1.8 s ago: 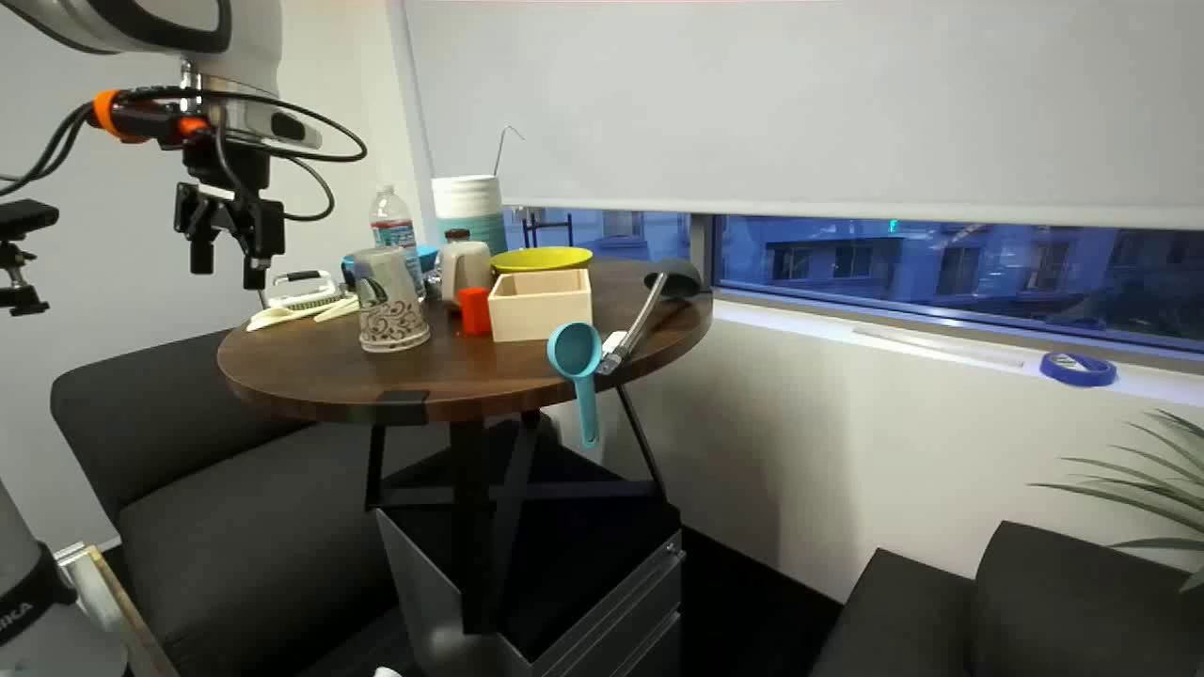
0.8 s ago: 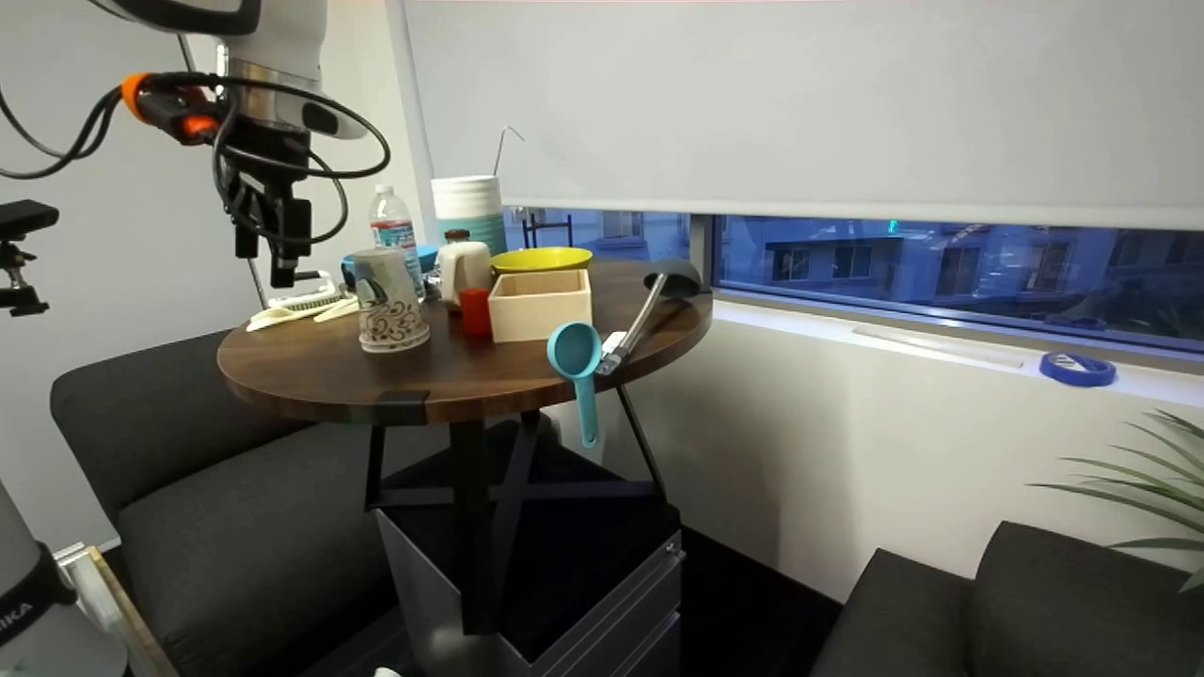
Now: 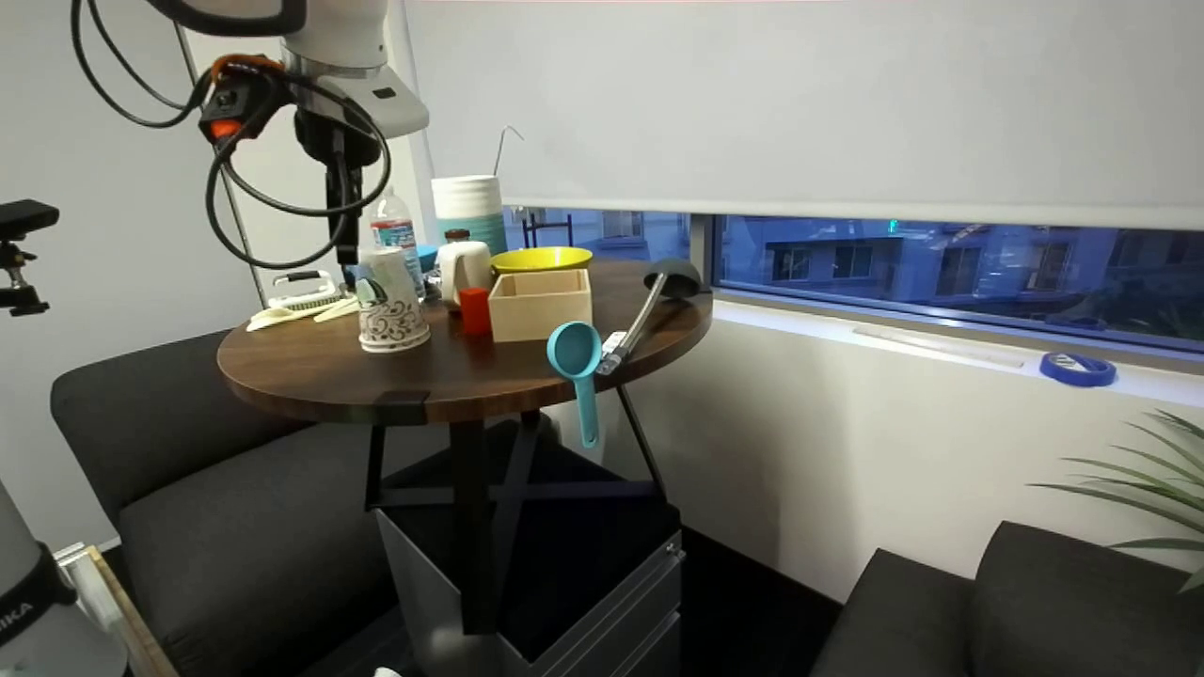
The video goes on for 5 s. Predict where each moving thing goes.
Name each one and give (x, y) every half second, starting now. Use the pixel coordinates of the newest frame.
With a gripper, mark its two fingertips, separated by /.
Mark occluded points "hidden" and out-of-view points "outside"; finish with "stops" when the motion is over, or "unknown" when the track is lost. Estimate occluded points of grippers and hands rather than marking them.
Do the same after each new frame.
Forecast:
patterned paper cup: (389, 301) (389, 301) (389, 301) (389, 301) (391, 298) (393, 295) (392, 295) (390, 295) (381, 292) (372, 284) (368, 285)
gripper: (347, 261)/(350, 219) (384, 269)/(406, 232) (386, 284)/(414, 247) (376, 297)/(420, 264) (372, 288)/(425, 263) (382, 286)/(418, 274) (377, 285)/(421, 270) (352, 272)/(410, 257) (353, 273)/(394, 263) (332, 264)/(368, 250) (303, 272)/(332, 252)

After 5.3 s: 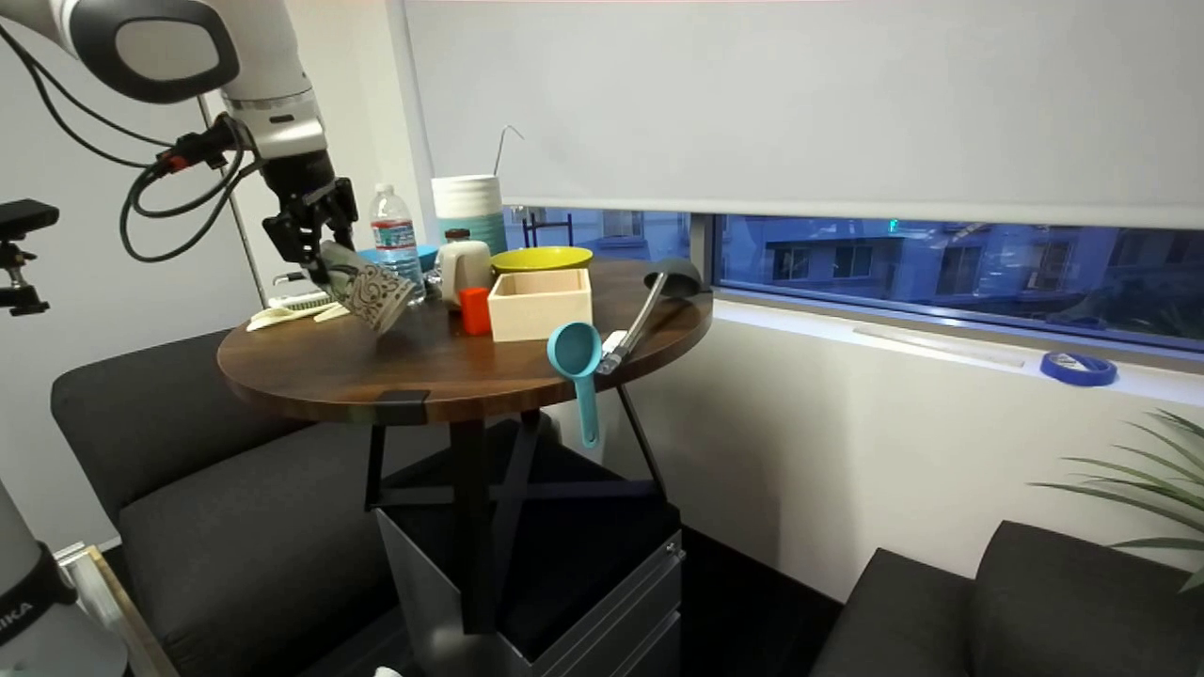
patterned paper cup: (365, 286) (384, 294) (388, 307) (388, 306) (389, 305) (389, 305) (386, 307) (395, 294) (398, 278) (401, 284) (425, 298)
gripper: (323, 281)/(348, 259) (340, 289)/(367, 265) (348, 290)/(390, 255) (365, 306)/(416, 268) (370, 302)/(426, 271) (363, 308)/(422, 286) (365, 313)/(401, 304) (388, 305)/(392, 304) (384, 281)/(387, 279) (387, 275)/(389, 273) (425, 282)/(426, 281)

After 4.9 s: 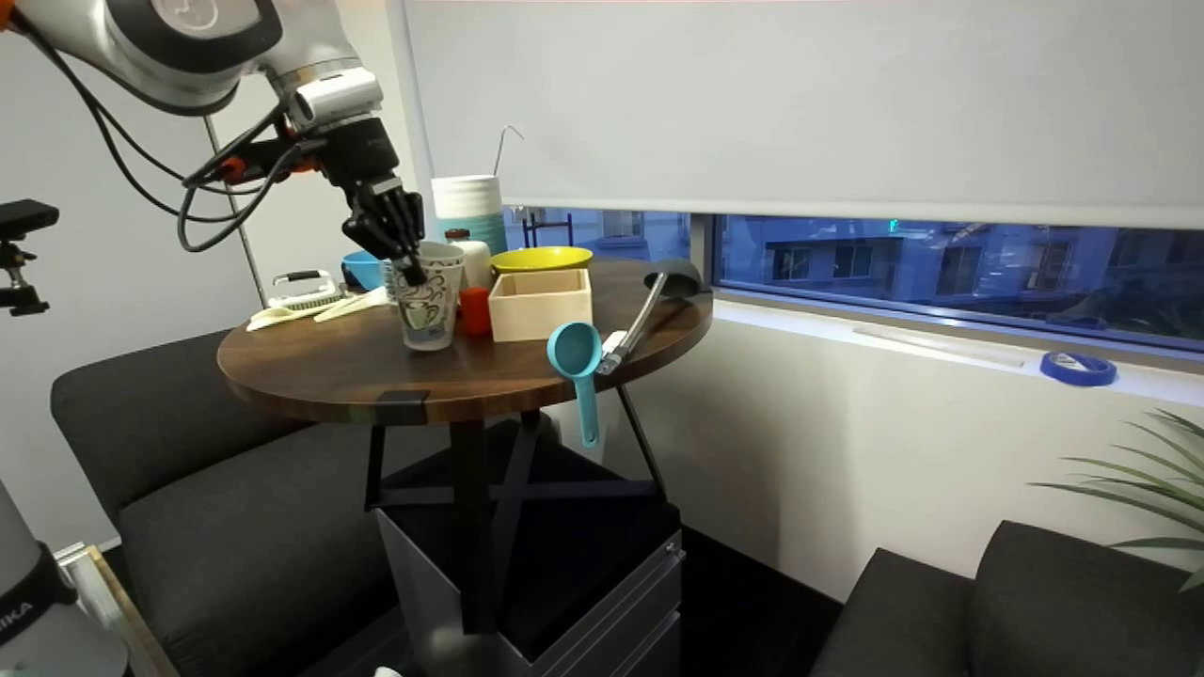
gripper: (420, 283)/(421, 282) (428, 280)/(441, 271) (410, 241)/(441, 213) (392, 207)/(422, 166) (384, 226)/(419, 188) (375, 255)/(421, 223) (379, 264)/(436, 243) (403, 267)/(462, 257) (417, 273)/(476, 269) (434, 284)/(474, 283) (428, 280)/(486, 279)

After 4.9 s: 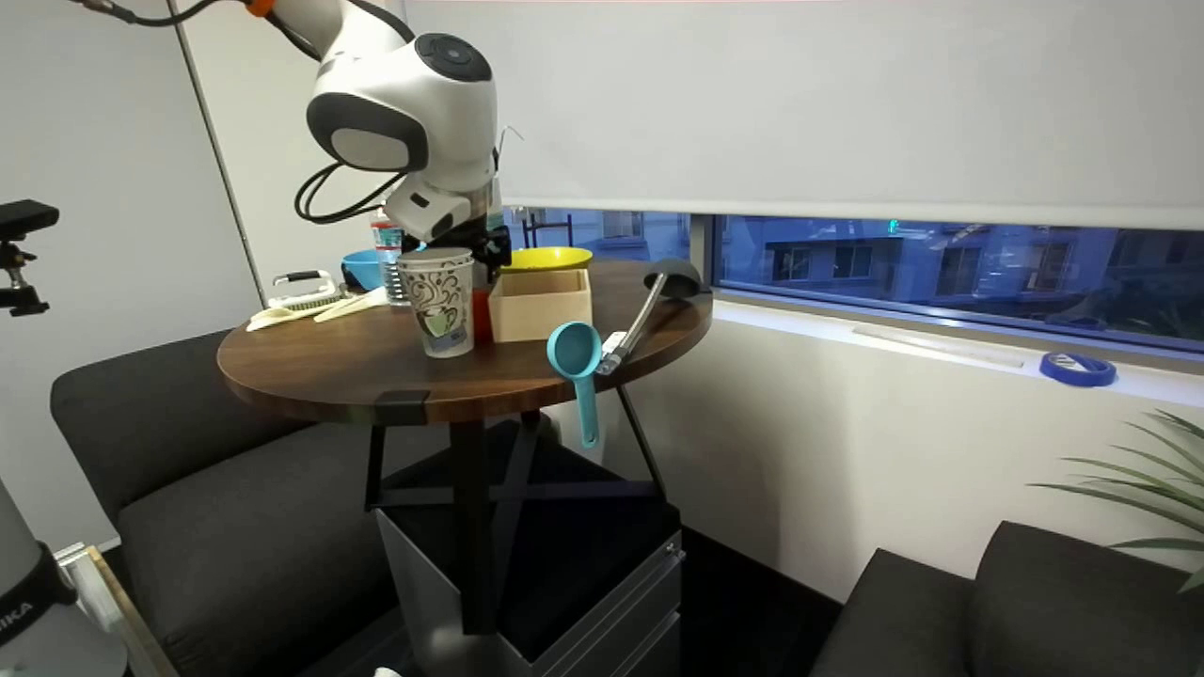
white mug: (467, 275) (467, 275) (470, 275) (470, 275) (444, 268) (410, 273) (395, 276) (387, 279) (379, 286) (374, 293) (373, 295)
gripper: (428, 281)/(485, 280) (440, 282)/(479, 282) (462, 284)/(476, 283) (462, 283)/(476, 281) (444, 270)/(458, 265) (414, 271)/(427, 262) (404, 265)/(412, 253) (404, 257)/(409, 245) (393, 271)/(396, 261) (374, 287)/(380, 267) (372, 287)/(386, 254)

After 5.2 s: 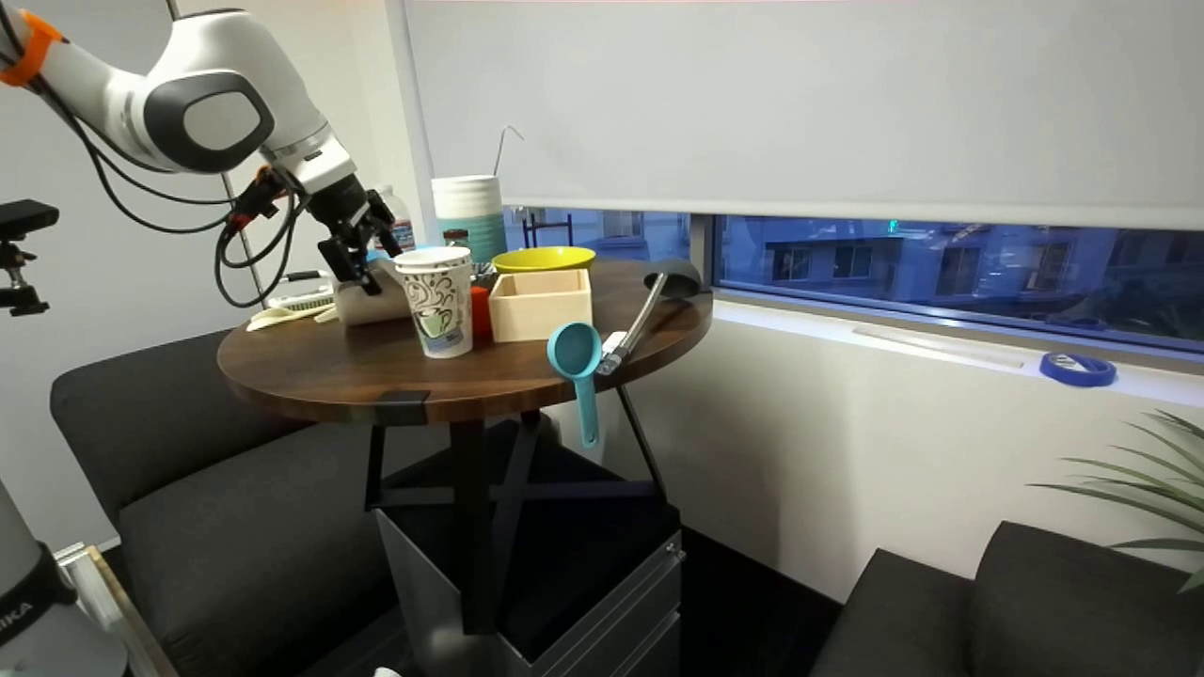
patterned paper cup: (438, 303) (438, 303) (438, 303) (438, 303) (438, 303) (438, 303) (439, 301) (466, 338) (498, 356) (509, 354) (509, 354)
white mug: (373, 295) (374, 293) (372, 292) (367, 292) (365, 293) (365, 293) (354, 299) (336, 311) stops
gripper: (376, 292)/(397, 257) (377, 298)/(410, 268) (372, 297)/(414, 270) (357, 295)/(405, 273) (362, 296)/(408, 273) (362, 297)/(409, 275) (370, 305)/(424, 286) (415, 294)/(476, 273) (418, 295)/(479, 275) (417, 300)/(482, 280) (414, 277)/(484, 255)

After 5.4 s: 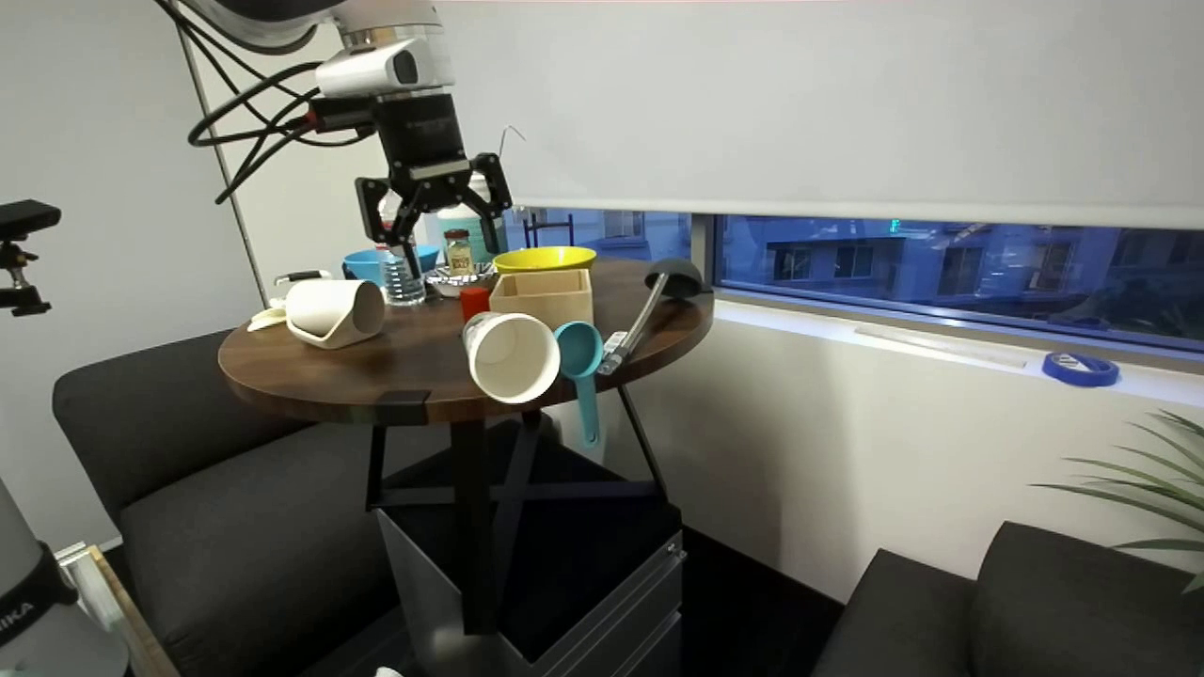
patterned paper cup: (508, 354) (508, 354) (508, 354) (508, 354) (509, 354) (517, 351) (546, 312) (536, 285) (527, 258) (507, 264) (495, 267)
blue measuring scoop: (578, 374) (578, 374) (578, 374) (578, 374) (578, 374) (582, 373) (598, 354) hidden hidden hidden hidden
gripper: (417, 275)/(489, 253) (413, 274)/(498, 256) (402, 297)/(494, 290) (429, 313)/(516, 316) (456, 328)/(536, 340) (476, 334)/(527, 344) (502, 316)/(511, 317) (496, 272)/(499, 272) (479, 256)/(483, 255) (465, 253)/(469, 252) (437, 249)/(439, 248)

